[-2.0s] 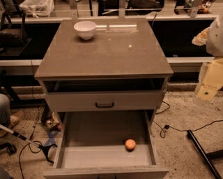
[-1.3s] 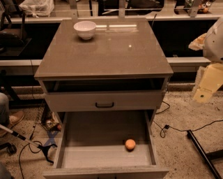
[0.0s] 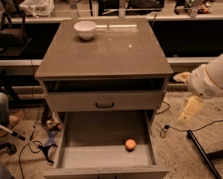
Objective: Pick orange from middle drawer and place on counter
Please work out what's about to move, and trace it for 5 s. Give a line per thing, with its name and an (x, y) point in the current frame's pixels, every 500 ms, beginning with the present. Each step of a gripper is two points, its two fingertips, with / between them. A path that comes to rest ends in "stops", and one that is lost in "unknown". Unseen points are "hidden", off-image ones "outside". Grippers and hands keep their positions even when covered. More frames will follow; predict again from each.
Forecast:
robot gripper: (174, 78)/(180, 123) (175, 87)/(181, 131) (170, 99)/(177, 138) (164, 104)/(170, 142) (152, 114)/(158, 150) (148, 116)/(155, 152) (142, 119)/(148, 154) (138, 122)/(144, 157) (134, 126)/(139, 159) (130, 129)/(134, 160) (129, 131)/(132, 160)

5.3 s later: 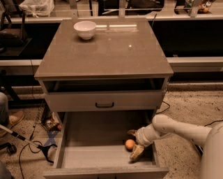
orange: (130, 144) (131, 145) (131, 145) (139, 143) (143, 141) (145, 137) (151, 128) (153, 125) (156, 118) (160, 107) (162, 98)
robot gripper: (128, 132)/(131, 159) (127, 138)/(129, 153) (127, 140)/(129, 152) (134, 137)/(137, 151) (137, 135)/(141, 149) (140, 131)/(143, 145) (145, 122)/(148, 136) (147, 119)/(150, 134) (149, 110)/(152, 126) (153, 100)/(155, 116) (155, 91)/(157, 107)

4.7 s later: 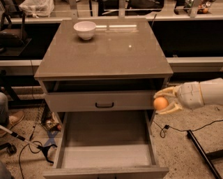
orange: (161, 104) (163, 95) (165, 85) (168, 74) (168, 63) (166, 56) (164, 53) (156, 47) (150, 44) (145, 44) (139, 46)
robot gripper: (154, 96)/(156, 112) (156, 88)/(157, 104) (159, 78)/(160, 93) (162, 67)/(162, 80) (163, 56)/(161, 68) (162, 49)/(158, 60) (161, 46)/(156, 58) (154, 40)/(149, 50) (148, 39)/(143, 47) (143, 40)/(137, 46) (137, 41)/(130, 47)

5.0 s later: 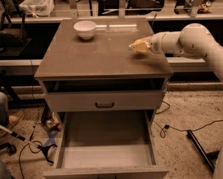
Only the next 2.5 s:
orange: (139, 46) (138, 46) (137, 47) (137, 47) (137, 47) (129, 47)
robot gripper: (137, 41)/(130, 47) (136, 42)/(129, 47) (134, 42)/(129, 47) (138, 41)/(128, 48) (147, 38)/(124, 51) (152, 39)/(128, 51)

